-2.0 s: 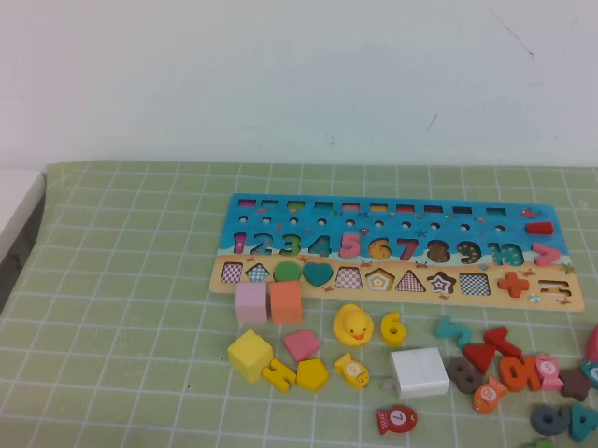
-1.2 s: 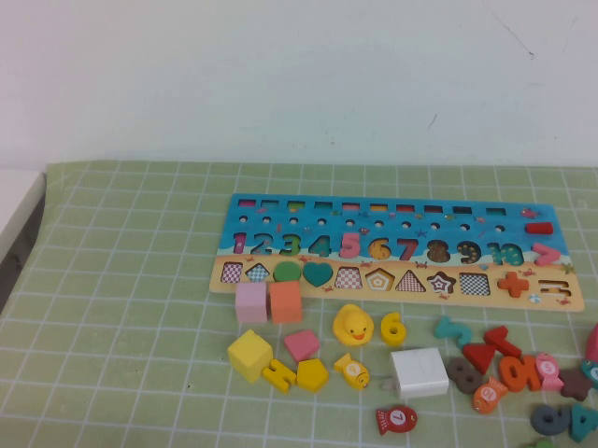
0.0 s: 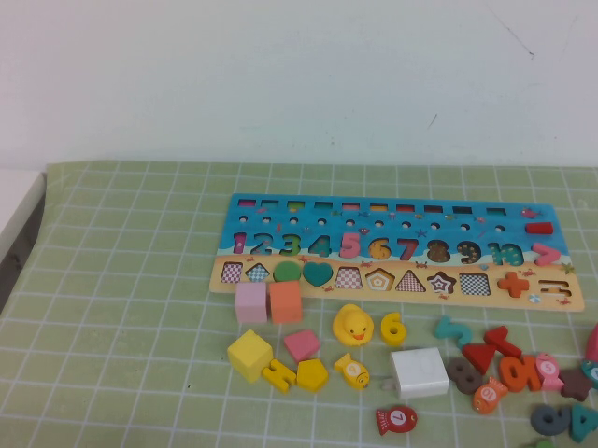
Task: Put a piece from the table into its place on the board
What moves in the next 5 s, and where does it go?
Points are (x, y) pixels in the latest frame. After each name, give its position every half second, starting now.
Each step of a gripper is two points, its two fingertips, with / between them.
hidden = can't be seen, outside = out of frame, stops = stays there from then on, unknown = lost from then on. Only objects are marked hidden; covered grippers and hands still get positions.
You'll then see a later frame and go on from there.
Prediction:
robot's right gripper: outside outside outside outside outside outside outside outside outside (593, 276)/(593, 276) (459, 320)/(460, 320)

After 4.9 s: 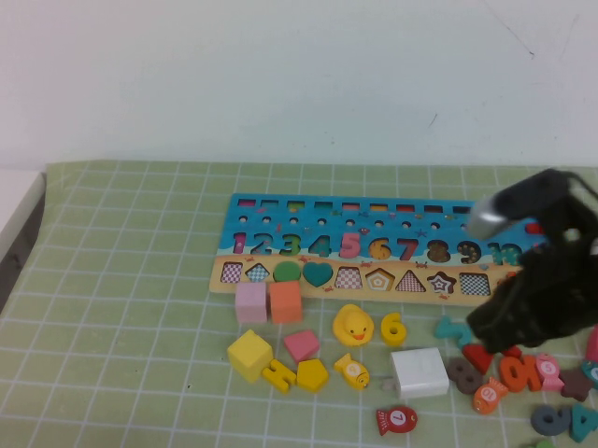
robot's right gripper: (480, 321)/(480, 321) (394, 298)/(424, 278) (385, 315)/(416, 297) (380, 335)/(407, 318) (385, 332)/(403, 321) (382, 318)/(400, 307) (382, 311)/(407, 301) (375, 331)/(404, 321) (378, 330)/(400, 322) (390, 310)/(406, 303) (390, 277)/(407, 270)

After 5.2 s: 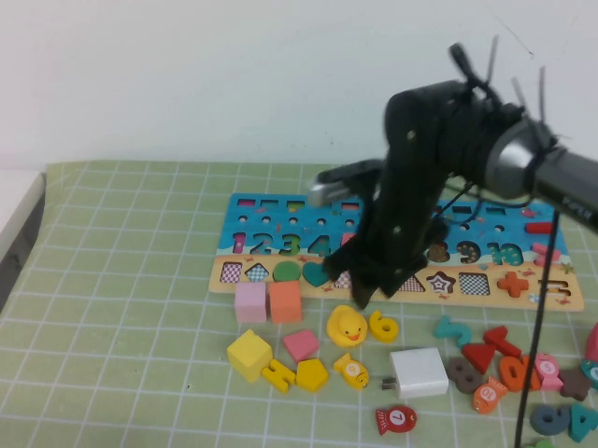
yellow number 6 piece: (384, 327) (384, 327) hidden (386, 327) hidden (402, 327) (394, 293) (384, 252) (377, 223) (381, 245) (381, 245)
robot's right gripper: (359, 301)/(382, 291) (374, 338)/(398, 320) (372, 340)/(394, 321) (369, 329)/(391, 311) (376, 342)/(396, 323) (387, 344)/(404, 330) (392, 251)/(414, 243) (396, 244)/(418, 241) (363, 228)/(384, 227) (369, 247)/(391, 246) (369, 249)/(390, 249)

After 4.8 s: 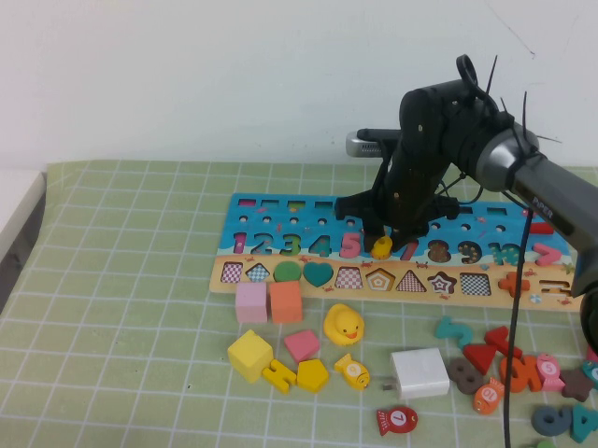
robot's right gripper: (369, 246)/(391, 245) (369, 249)/(390, 250) (366, 247)/(389, 248) (364, 246)/(391, 247) (353, 224)/(361, 224) (358, 243)/(358, 243) (358, 235)/(358, 235) (359, 239)/(360, 239) (384, 221)/(384, 221) (379, 232)/(380, 232) (391, 175)/(392, 175)

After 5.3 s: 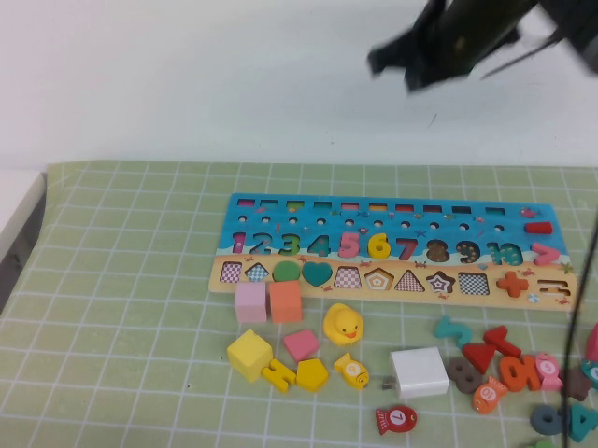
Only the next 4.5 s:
robot's right gripper: (412, 78)/(412, 78) outside (595, 115)/(596, 115) outside outside outside outside outside outside unknown

